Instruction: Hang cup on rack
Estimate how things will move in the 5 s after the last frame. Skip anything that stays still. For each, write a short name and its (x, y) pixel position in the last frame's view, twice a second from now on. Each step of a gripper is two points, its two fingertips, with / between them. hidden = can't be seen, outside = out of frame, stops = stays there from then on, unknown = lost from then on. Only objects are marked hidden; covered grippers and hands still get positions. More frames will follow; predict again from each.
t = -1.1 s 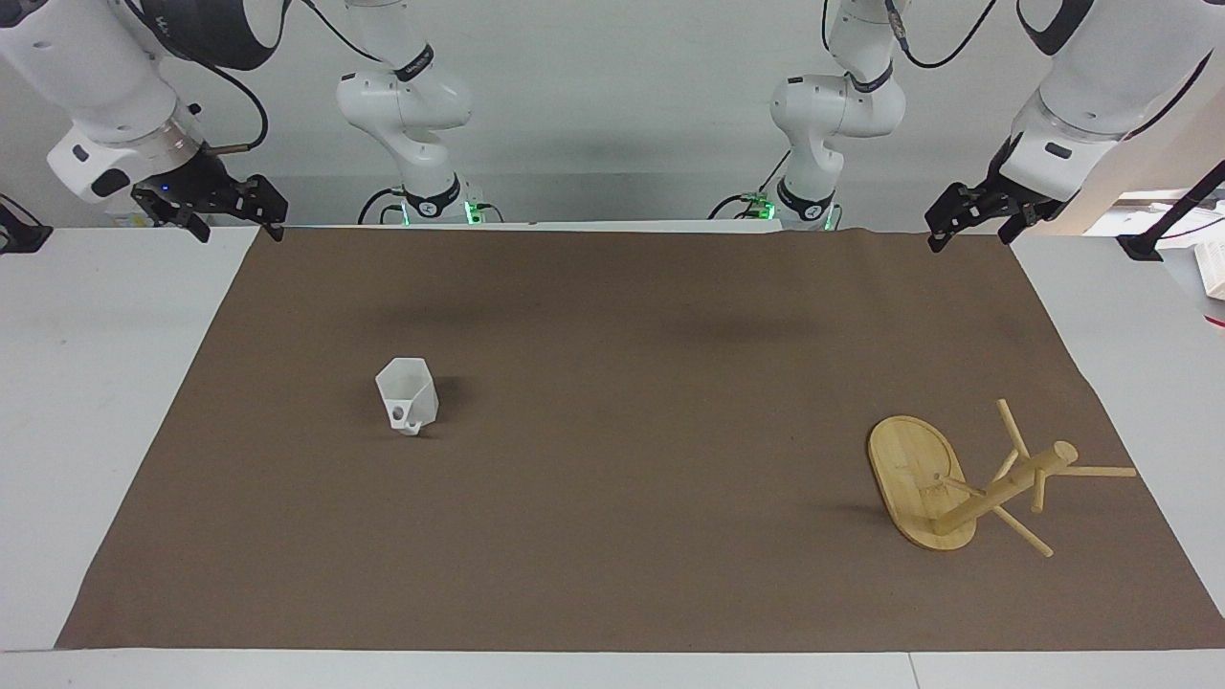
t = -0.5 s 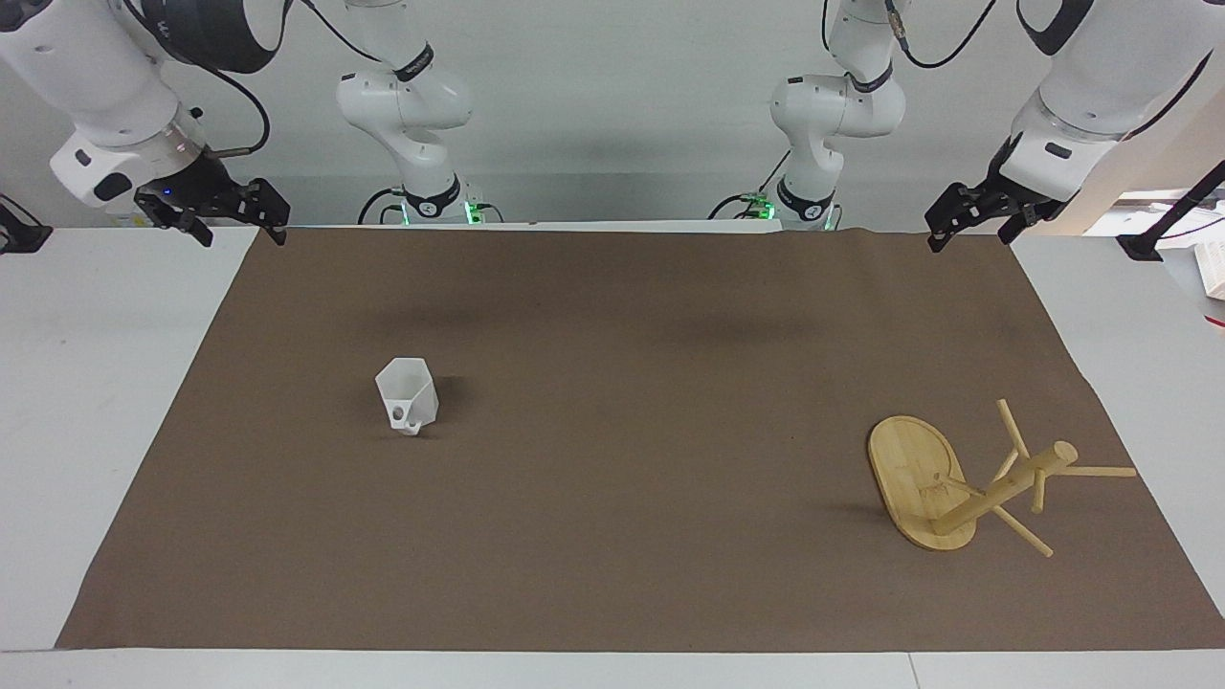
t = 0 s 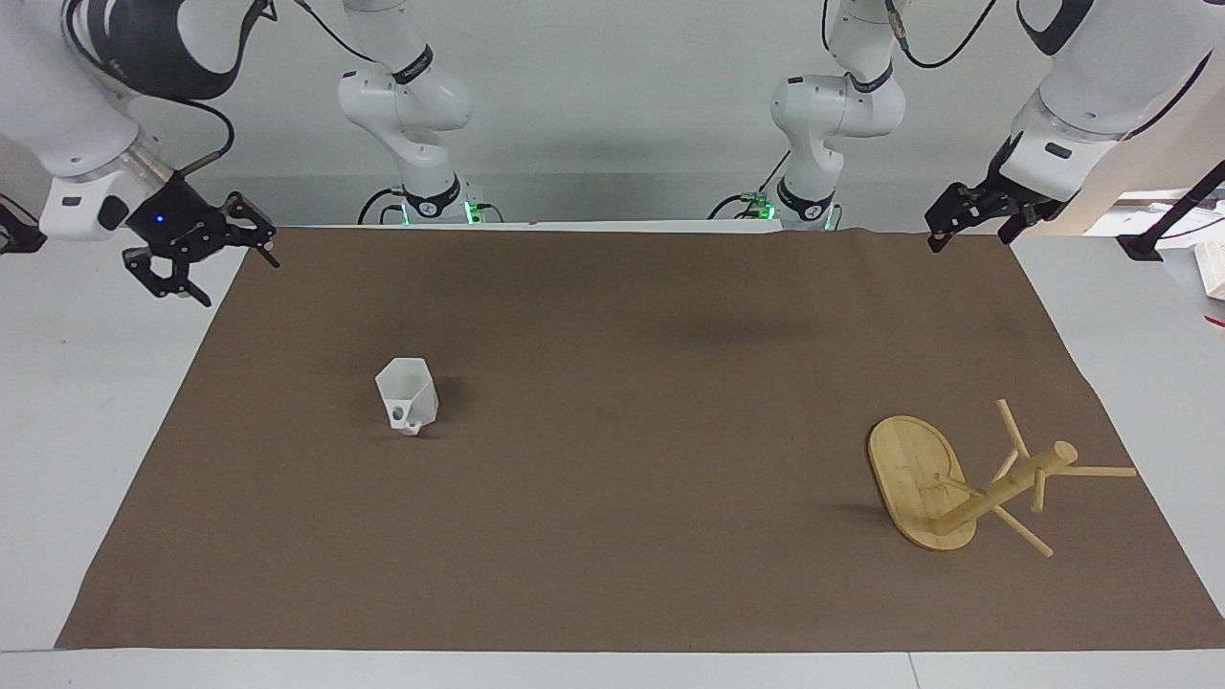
white faceted cup: (406, 394) (406, 394) (406, 394) (407, 393) (409, 391) (422, 390) (484, 390) (630, 375) (665, 369) stops
robot's left gripper: (938, 246)/(1003, 237) (938, 246)/(1003, 237) (938, 246)/(1003, 237) (938, 246)/(1003, 237) (938, 246)/(1003, 237) (938, 246)/(1003, 237) (927, 244)/(993, 237) (803, 298)/(861, 289) (708, 330)/(761, 318) (685, 358)/(736, 346) (680, 364)/(698, 360)
robot's right gripper: (211, 301)/(273, 266) (253, 387)/(284, 334) (348, 429)/(364, 382) (398, 422)/(406, 379) (420, 417)/(425, 374) (441, 417)/(445, 376) (510, 419)/(514, 377) (648, 404)/(650, 363) (672, 398)/(677, 358) stops

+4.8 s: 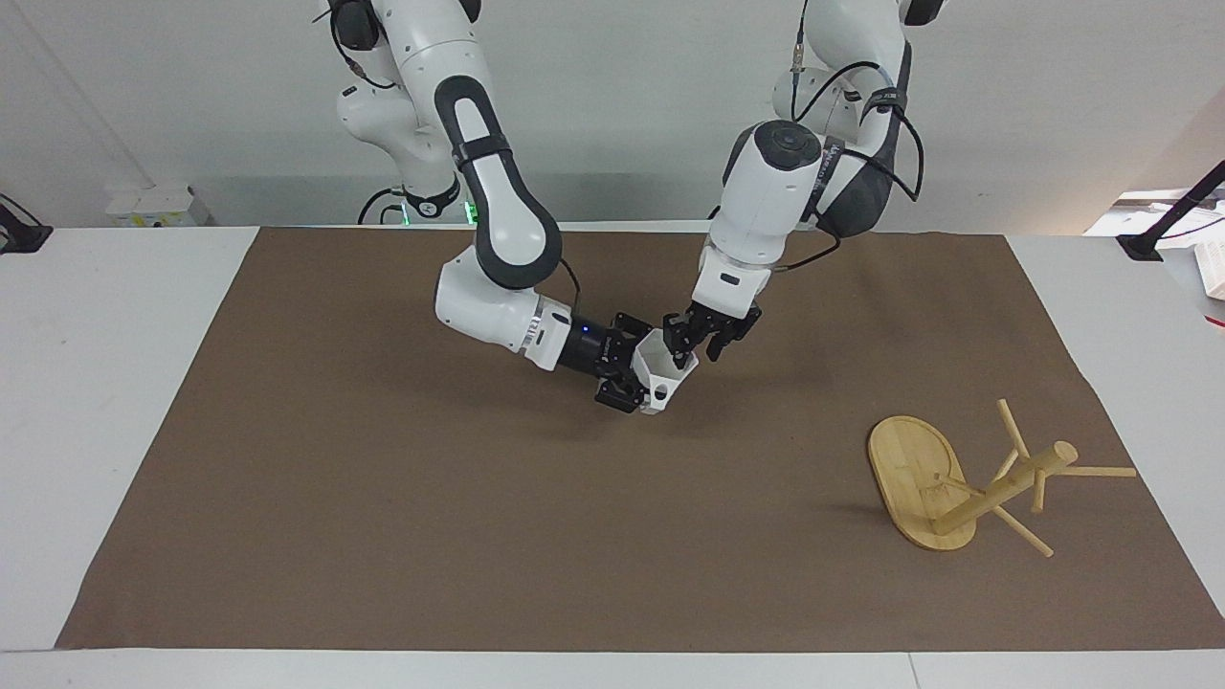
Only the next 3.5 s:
white faceted cup: (664, 369) (665, 371) (683, 385) (804, 434) (879, 452) (926, 459) (942, 506) (942, 488)
robot's left gripper: (679, 367)/(711, 359) (683, 363)/(686, 363) (695, 371)/(697, 370) (820, 414)/(821, 413) (893, 430)/(893, 428) (937, 436)/(937, 435) (950, 436)/(960, 418) (958, 323)/(1006, 300)
robot's right gripper: (669, 400)/(675, 360) (670, 400)/(676, 359) (606, 420)/(614, 369) (402, 420)/(417, 369) (254, 370)/(299, 321) (233, 261)/(299, 242) (217, 239)/(281, 236) (220, 237)/(286, 237)

